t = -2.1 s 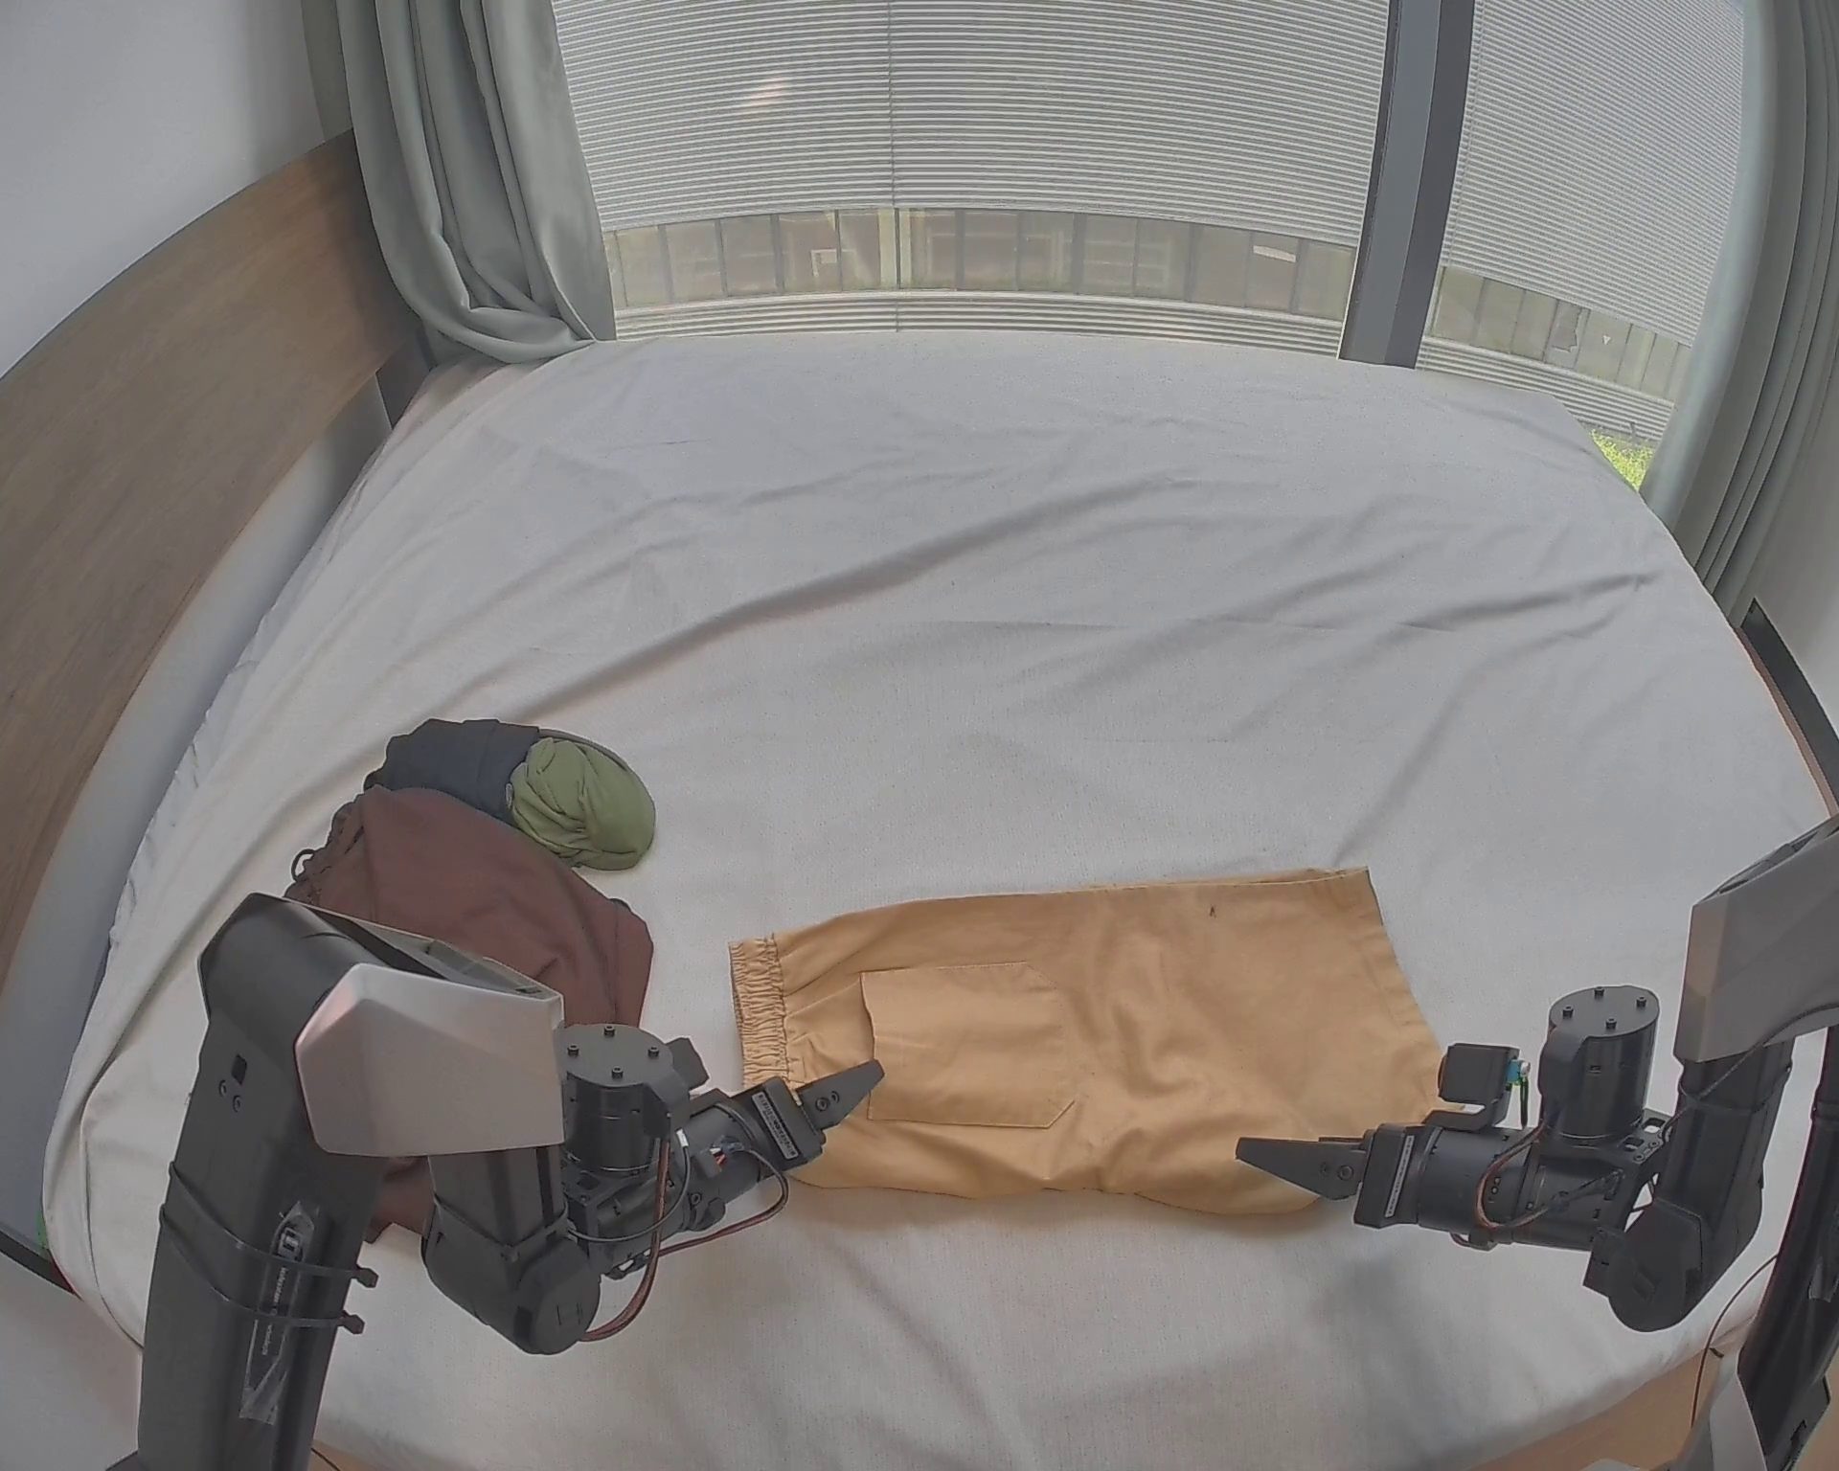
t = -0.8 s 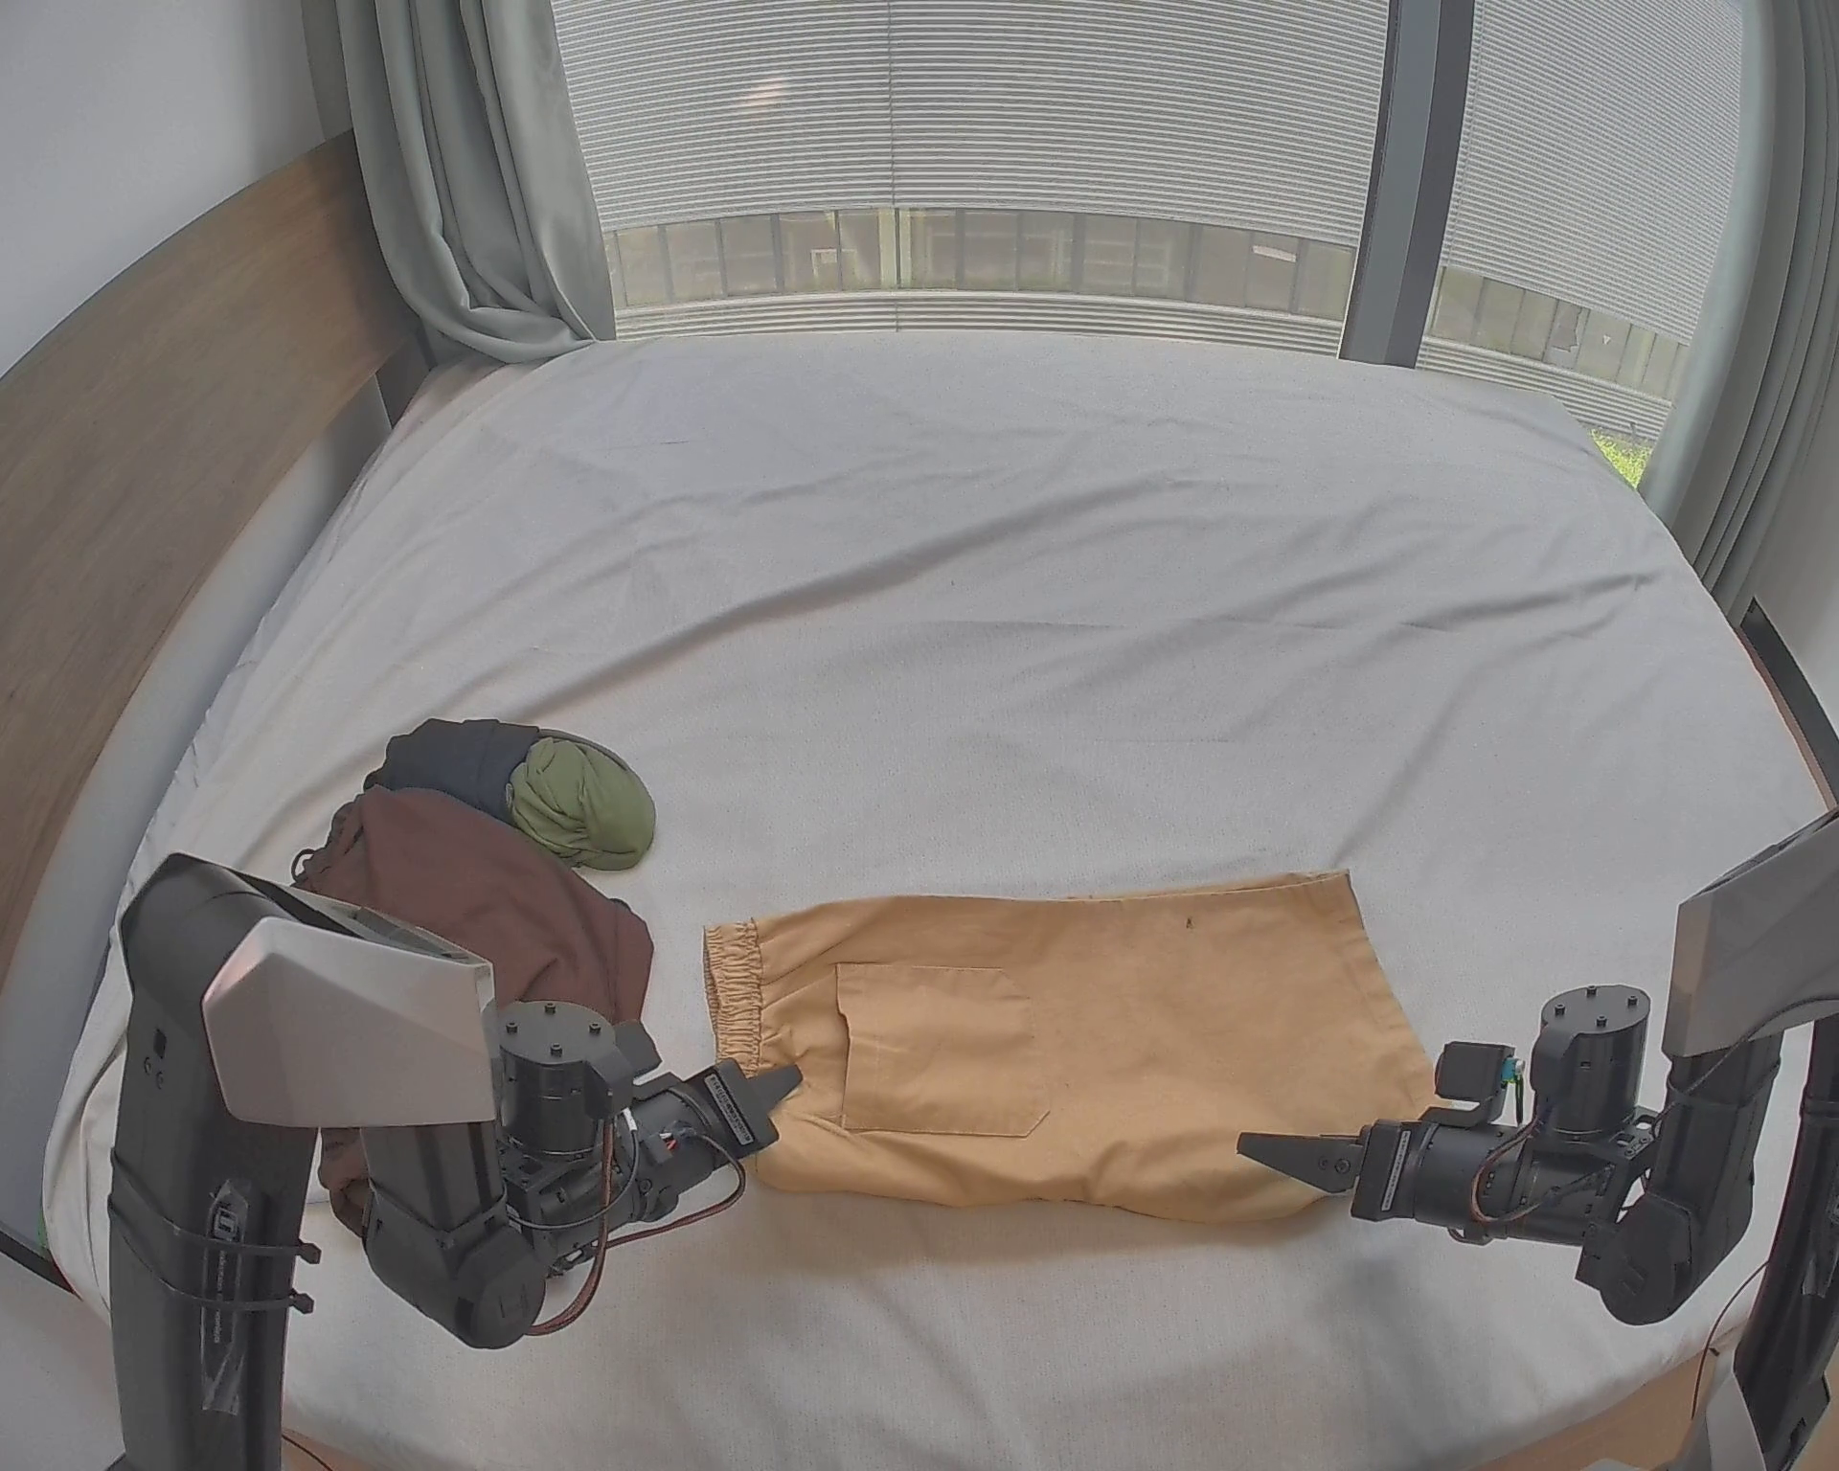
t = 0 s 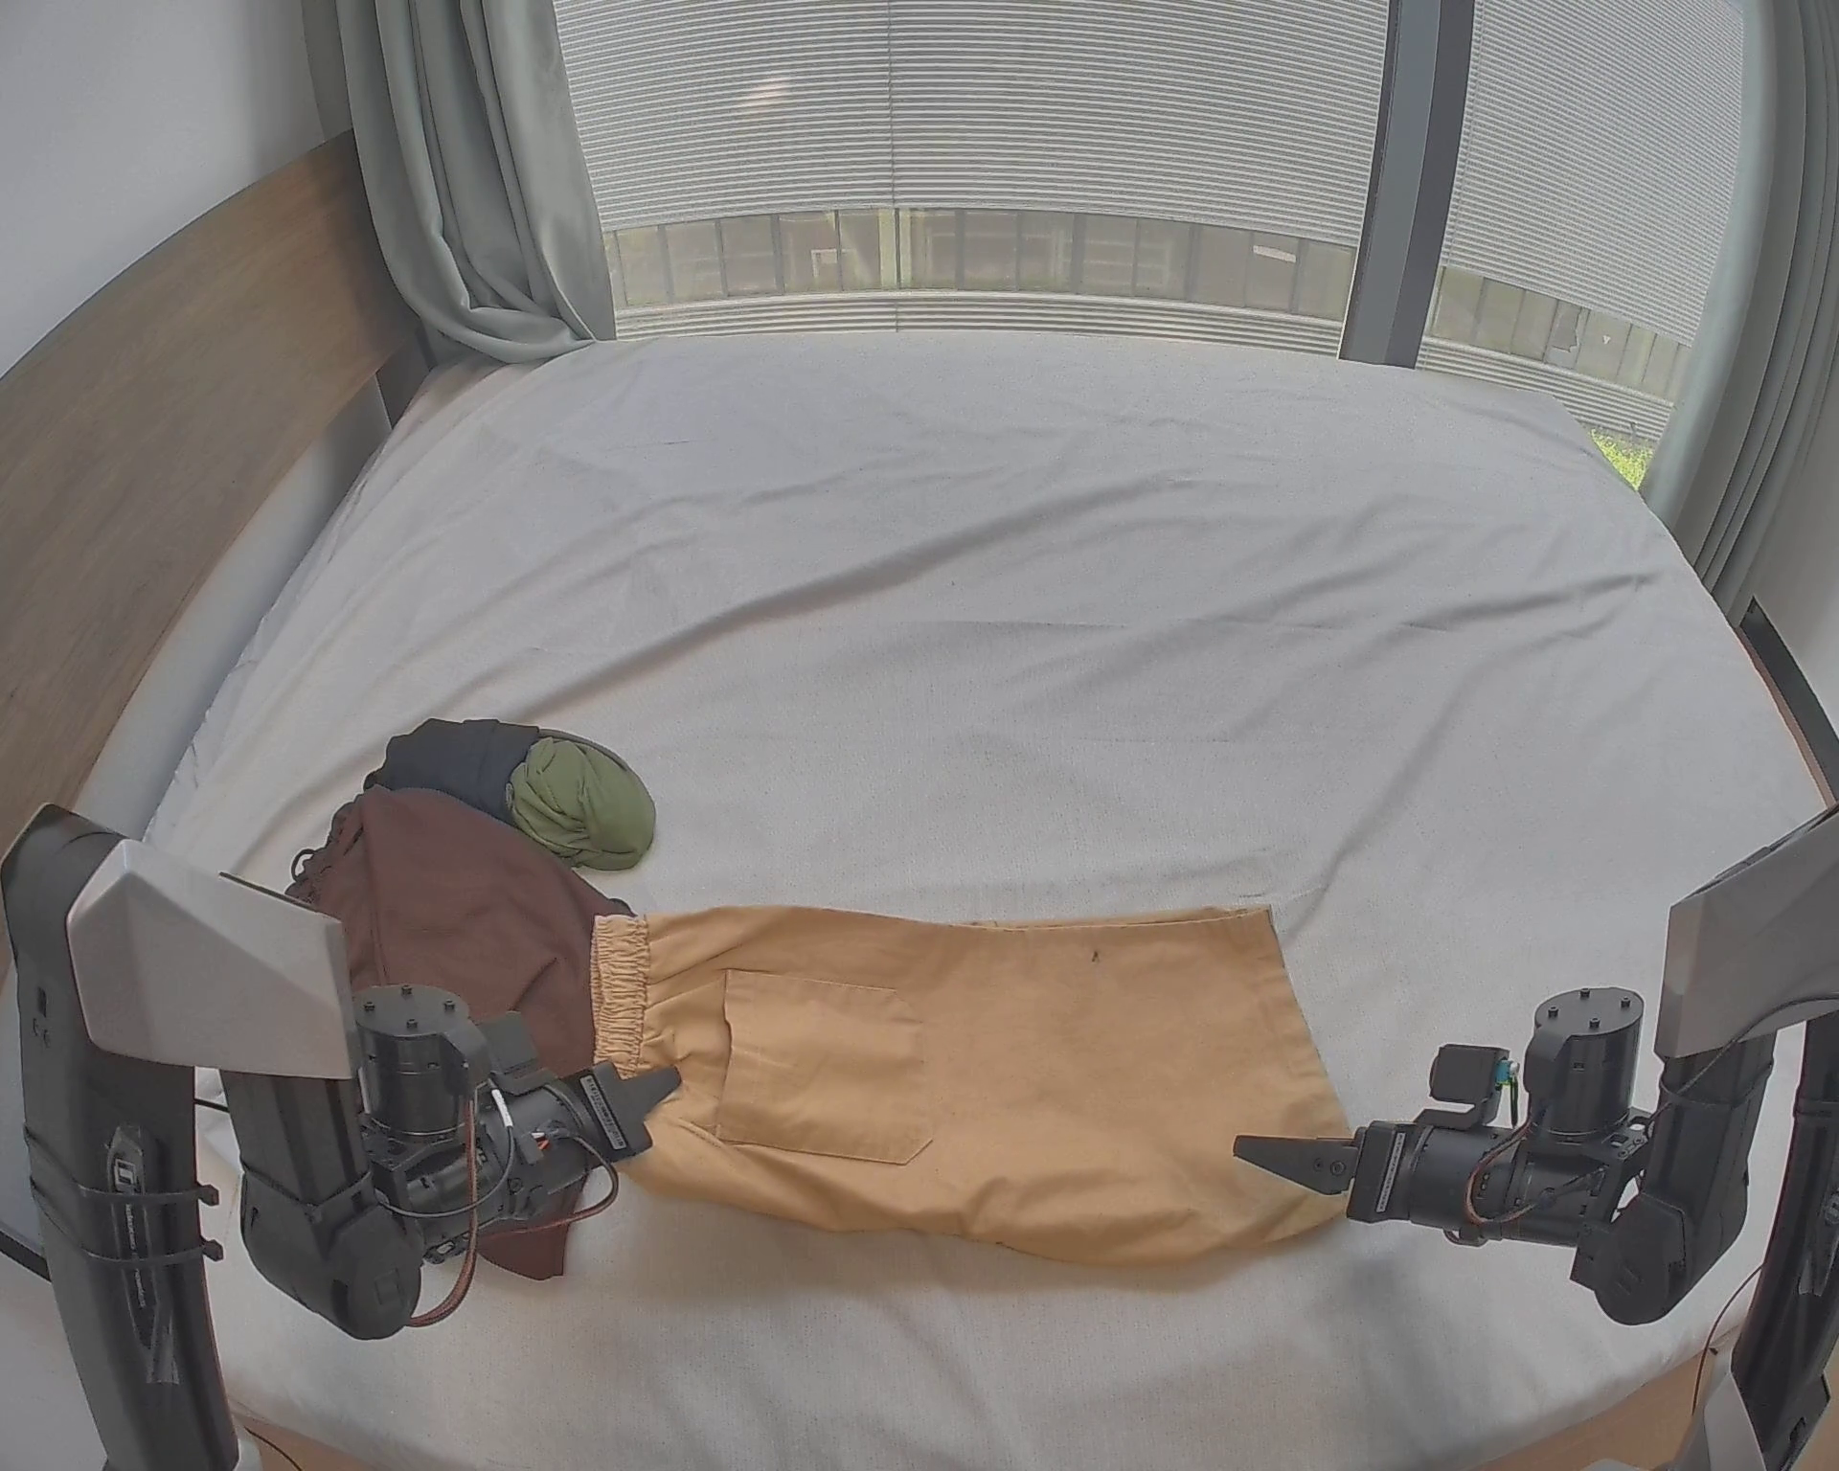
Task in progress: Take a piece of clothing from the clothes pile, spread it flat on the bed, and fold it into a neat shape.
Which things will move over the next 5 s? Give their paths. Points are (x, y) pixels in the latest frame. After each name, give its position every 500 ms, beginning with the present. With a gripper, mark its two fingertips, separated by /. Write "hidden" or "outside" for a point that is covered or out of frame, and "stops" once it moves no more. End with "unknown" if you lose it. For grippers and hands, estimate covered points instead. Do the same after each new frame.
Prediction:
tan shorts: (977, 1077) (931, 1083) (974, 1080) (1017, 1077) (1056, 1074) (1079, 1072) (1102, 1070) (1121, 1071) (1123, 1084) (1121, 1100) (1121, 1100)
robot's left gripper: (662, 1076)/(674, 1071) (611, 1061)/(623, 1057) (717, 1031)/(731, 1029) (835, 1003)/(850, 1002) (925, 982)/(940, 980) (999, 983)/(1015, 981) (1087, 1000)/(1105, 999) (1144, 1013)/(1161, 1012) (1158, 1034)/(1176, 1033) (1108, 1024)/(1240, 1014) (1031, 1021)/(1164, 1013)
robot's right gripper: (1242, 1138)/(1321, 1138) (1239, 1144)/(1318, 1144) (1241, 1142)/(1320, 1142) (1248, 1126)/(1327, 1129) (1267, 1091)/(1343, 1099) (1288, 1056)/(1361, 1070) (1300, 1037)/(1373, 1054) (1319, 1012)/(1390, 1033) (1320, 1011)/(1390, 1032) (1316, 1017)/(1387, 1037) (1309, 1033)/(1381, 1052)

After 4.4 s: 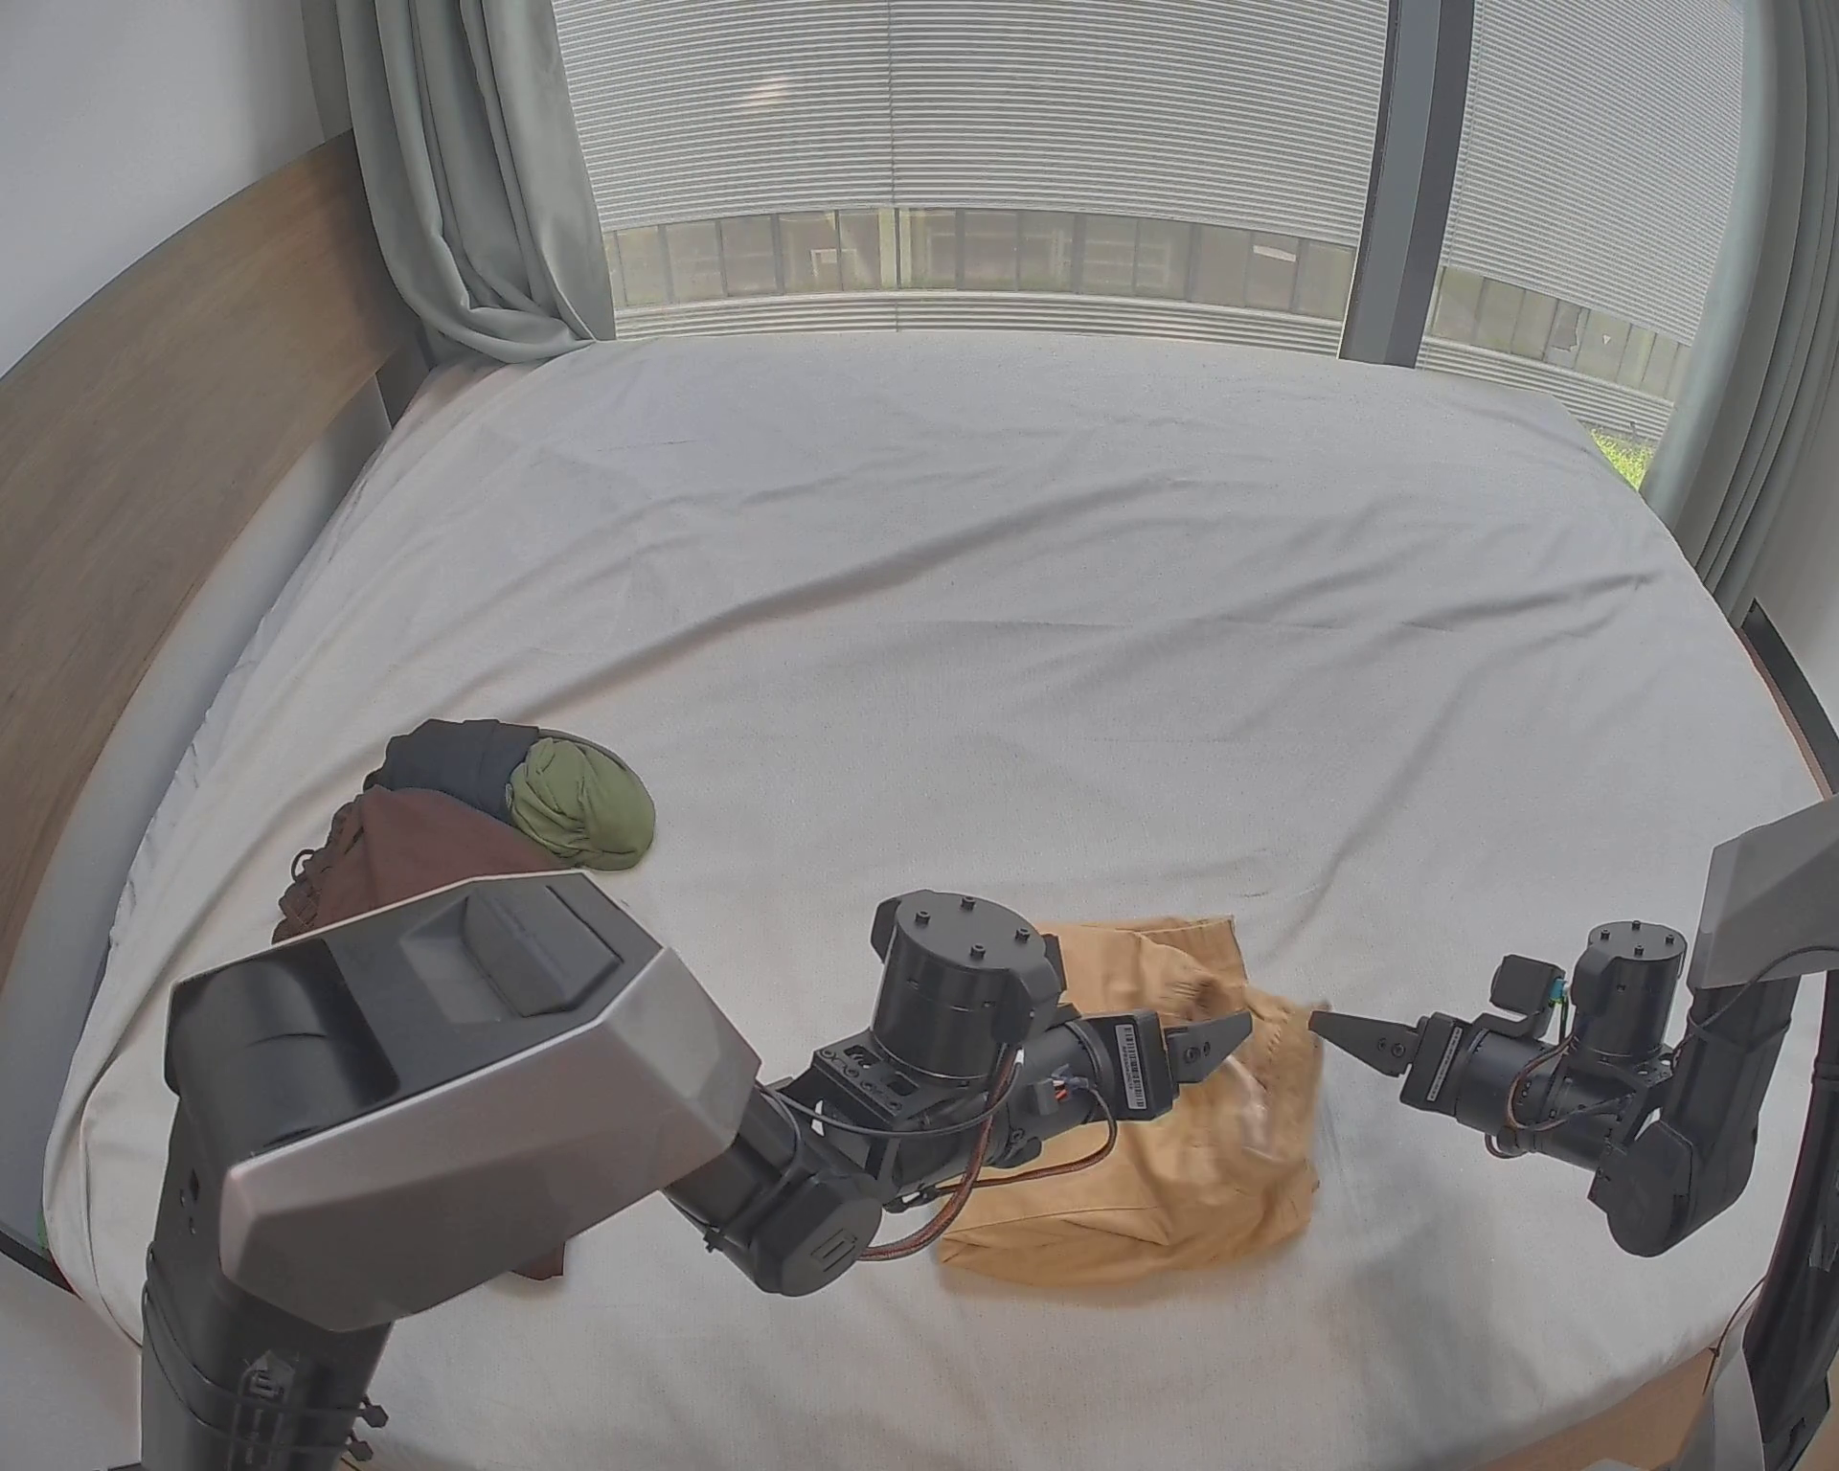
robot's left gripper: (1108, 1024)/(1239, 1013) (1057, 1024)/(1190, 1014) (905, 1019)/(1035, 1016) (715, 1027)/(820, 1033) (541, 1028)/(638, 1065) (487, 1040)/(590, 1107) (496, 1065)/(598, 1132) (500, 1070)/(602, 1138) stops
robot's right gripper: (1318, 1014)/(1389, 1035) (1310, 1030)/(1382, 1049) (1298, 1049)/(1370, 1067) (1280, 1077)/(1355, 1092) (1273, 1093)/(1349, 1107) (1269, 1117)/(1346, 1131) (1234, 1160)/(1315, 1172) (1187, 1171)/(1268, 1187) (1178, 1171)/(1254, 1185) (1210, 1180)/(1230, 1184) (1204, 1163)/(1224, 1167)

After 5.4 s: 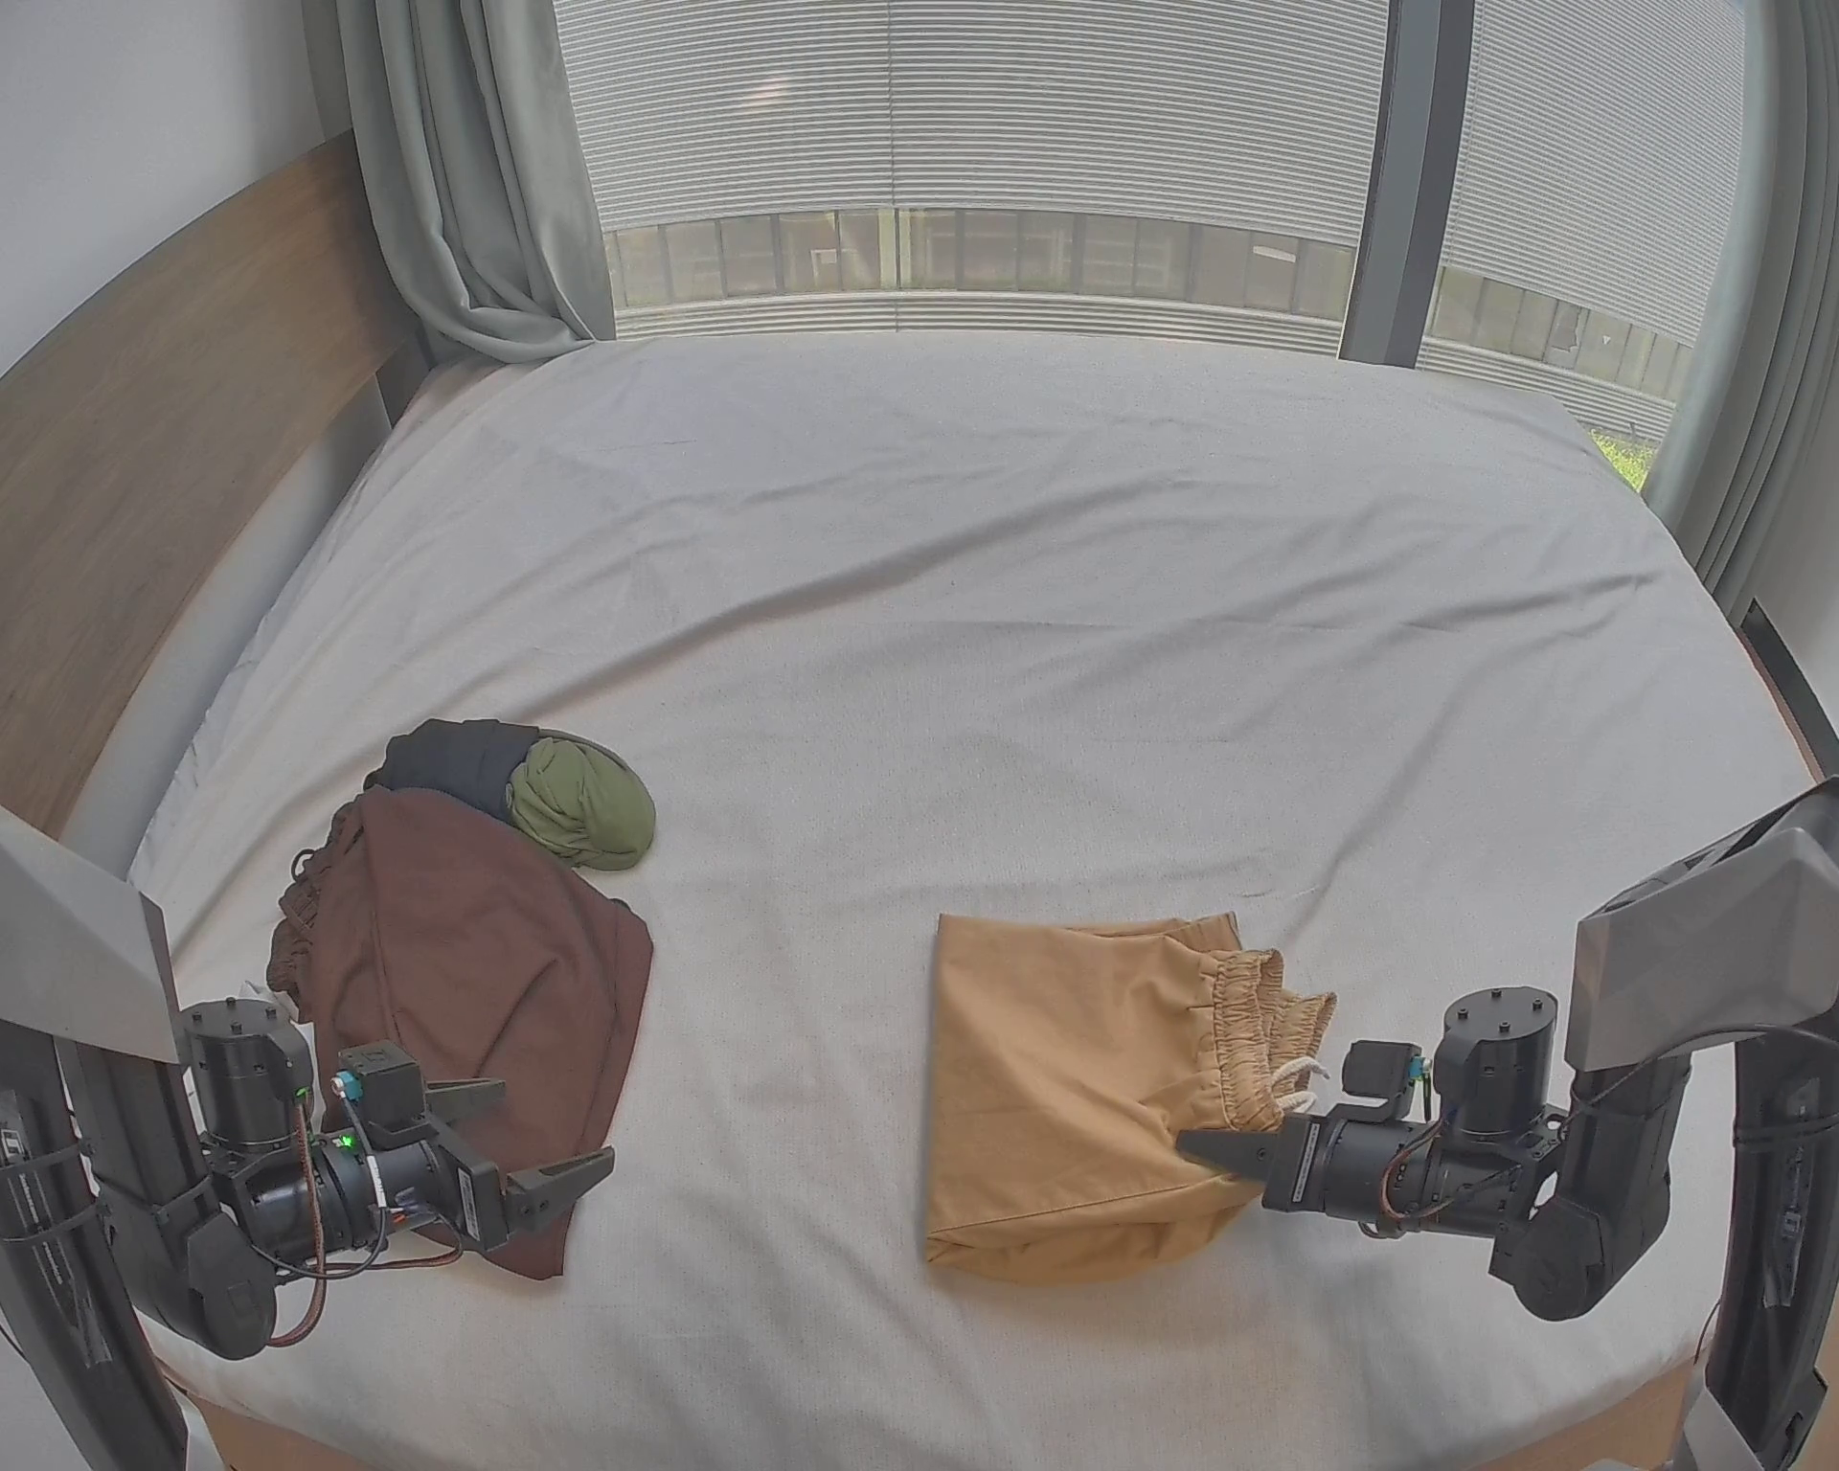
tan shorts: (1109, 1089) (1106, 1058) (1102, 1027) (1087, 969) (1054, 870) (1031, 796) (1019, 779) (1007, 767) (999, 724) (991, 749) (1005, 836)
robot's left gripper: (505, 1085)/(607, 1153) (504, 1088)/(606, 1157) (503, 1095)/(605, 1166) (504, 1096)/(606, 1166) (507, 1100)/(609, 1170) (508, 1102)/(609, 1172) (509, 1107)/(611, 1176) (510, 1111)/(611, 1180) (512, 1117)/(612, 1186) stops
robot's right gripper: (1185, 1134)/(1204, 1136) (1172, 1095)/(1191, 1095) (1181, 1020)/(1198, 1021) (1150, 901)/(1165, 904) (1115, 778)/(1131, 788) (1080, 697)/(1096, 709) (1061, 685)/(1078, 698) (1039, 694)/(1057, 706) (1038, 602)/(1055, 616) (1031, 679)/(1047, 691) (1069, 820)/(1085, 829)

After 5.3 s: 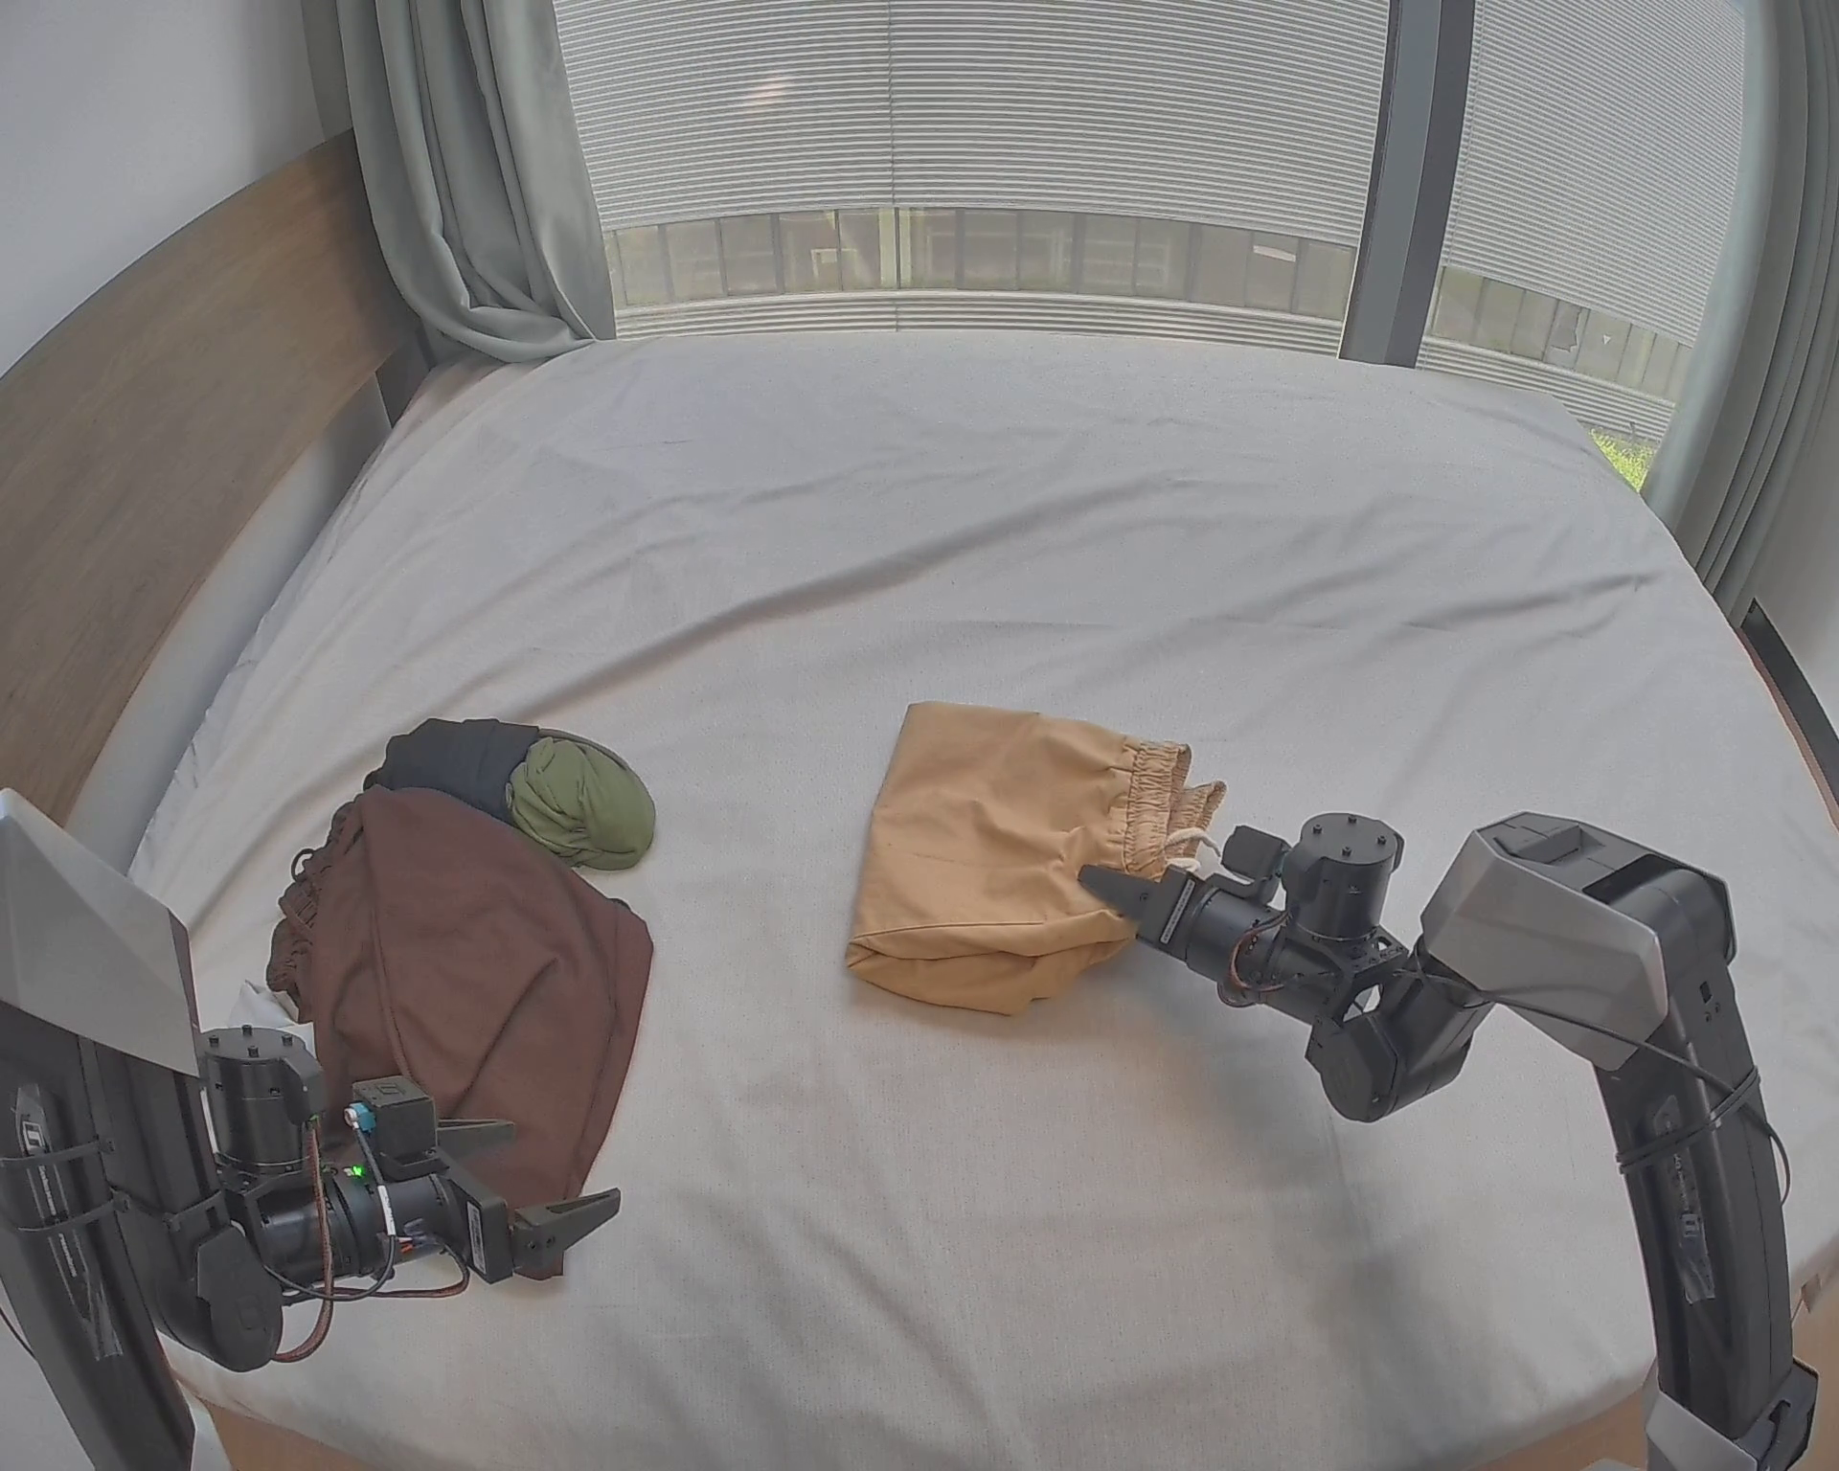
robot's left gripper: (513, 1128)/(613, 1196) (514, 1127)/(614, 1195) (513, 1125)/(613, 1193) (513, 1123)/(612, 1191) (513, 1125)/(612, 1193) (514, 1127)/(612, 1195) (515, 1077)/(610, 1153) (510, 1000)/(609, 1112) (482, 998)/(585, 1153) (338, 1096)/(447, 1273) (259, 1288)/outside
robot's right gripper: (1089, 868)/(1105, 876) (1085, 901)/(1136, 926) (1186, 844)/(1246, 879) (1132, 777)/(1195, 811) (1073, 844)/(1139, 873) (1089, 872)/(1156, 900) (1131, 829)/(1201, 856) (1324, 875)/(1402, 853) (1576, 881)/(1624, 830) (1745, 1097)/(1774, 1002) (1738, 1231)/(1798, 1142)

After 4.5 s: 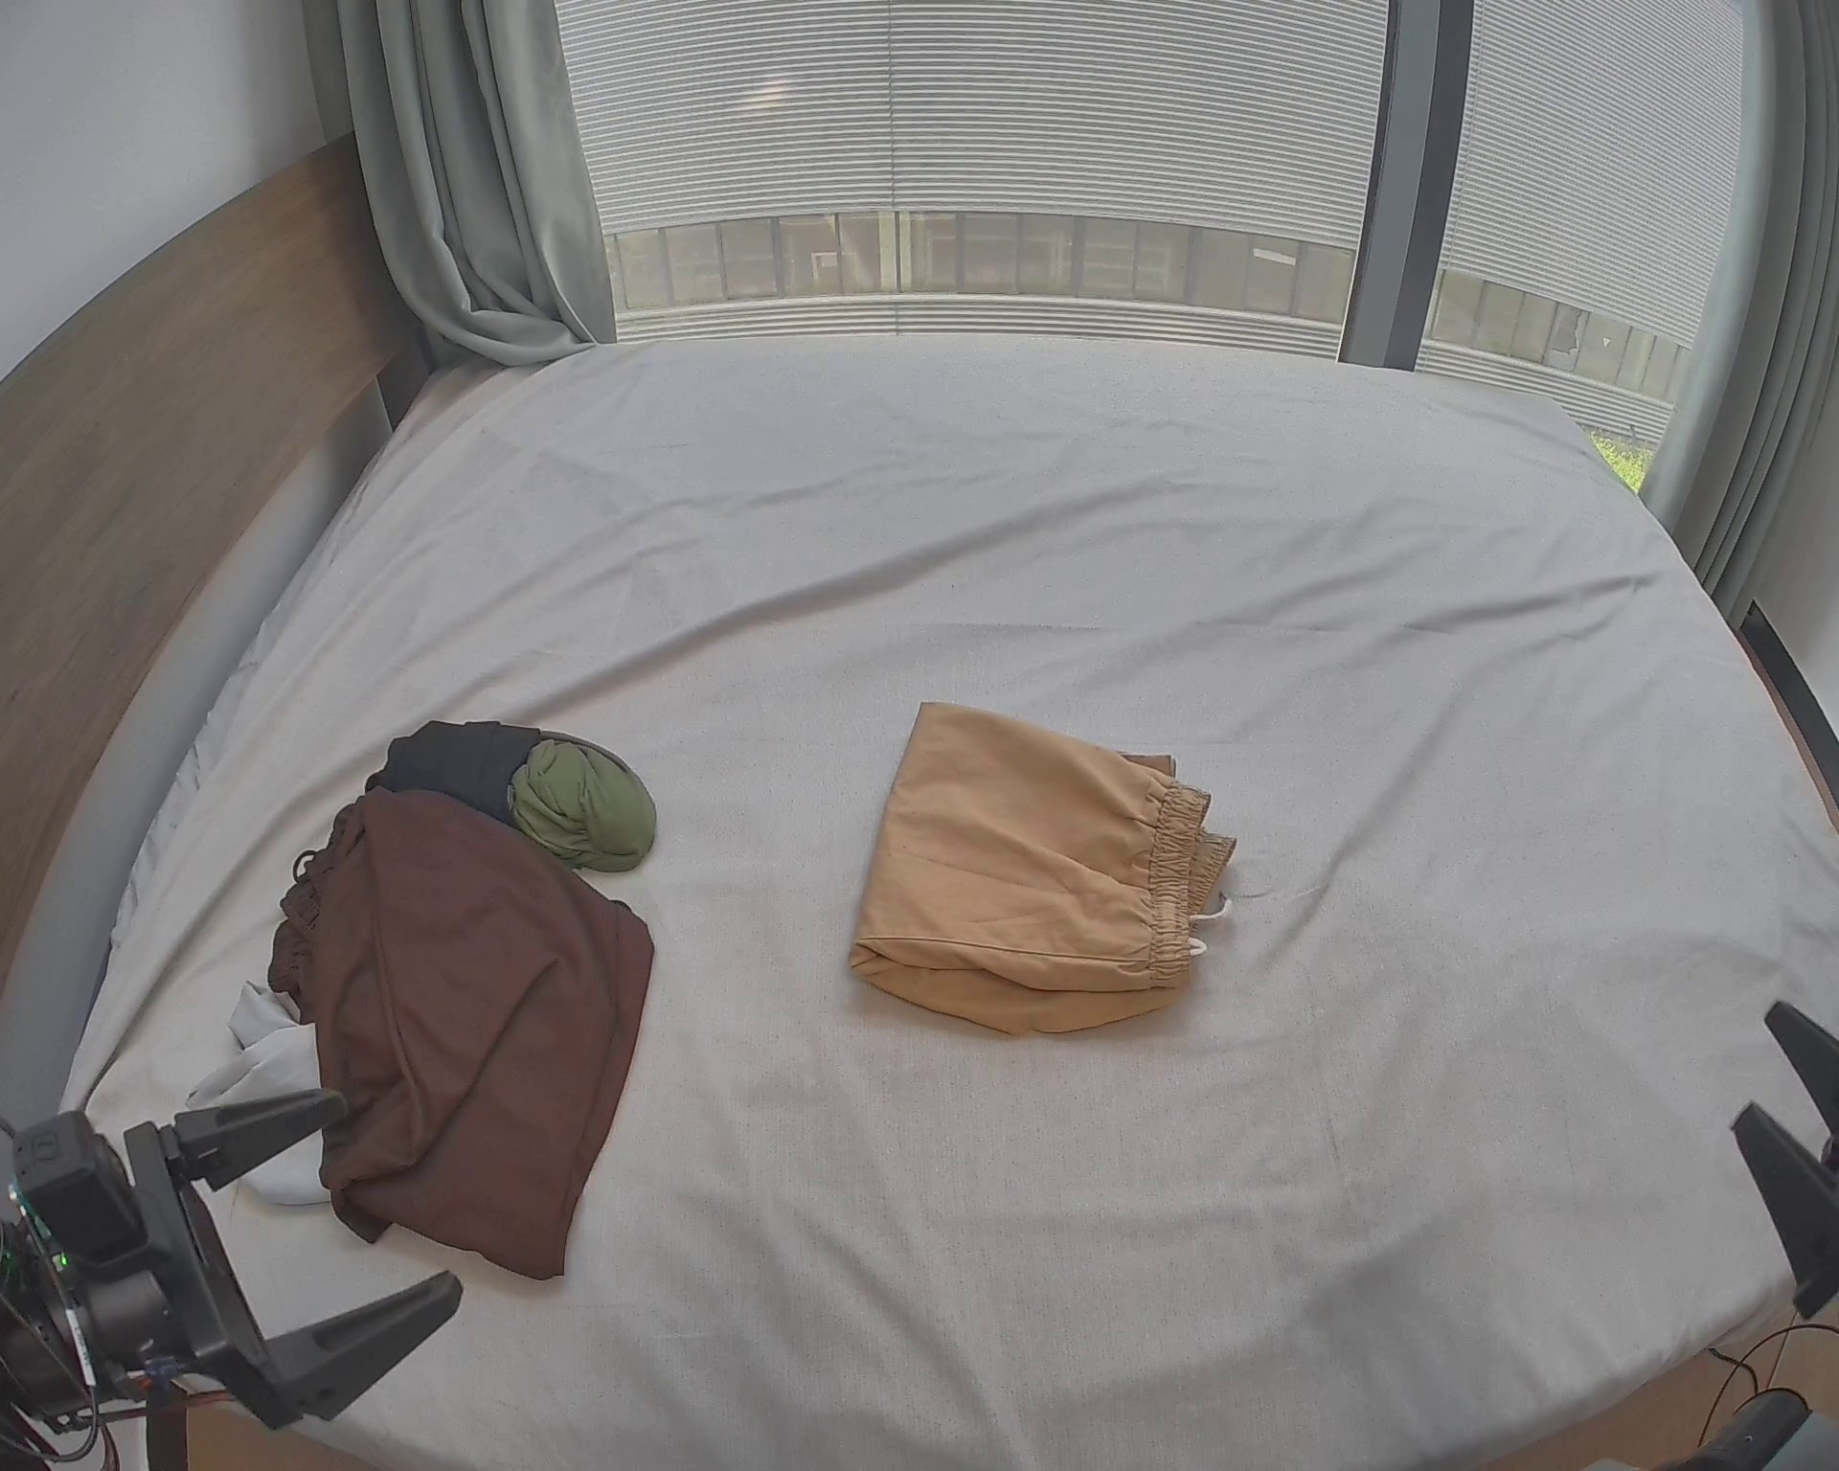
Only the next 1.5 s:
robot's left gripper: (338, 1096)/(447, 1273) (259, 1288)/outside (136, 1239)/(274, 1375) (72, 1212)/(205, 1301)
robot's right gripper: (1745, 1097)/(1774, 1002) (1738, 1231)/(1798, 1142) (1778, 1182)/outside (1782, 1179)/outside

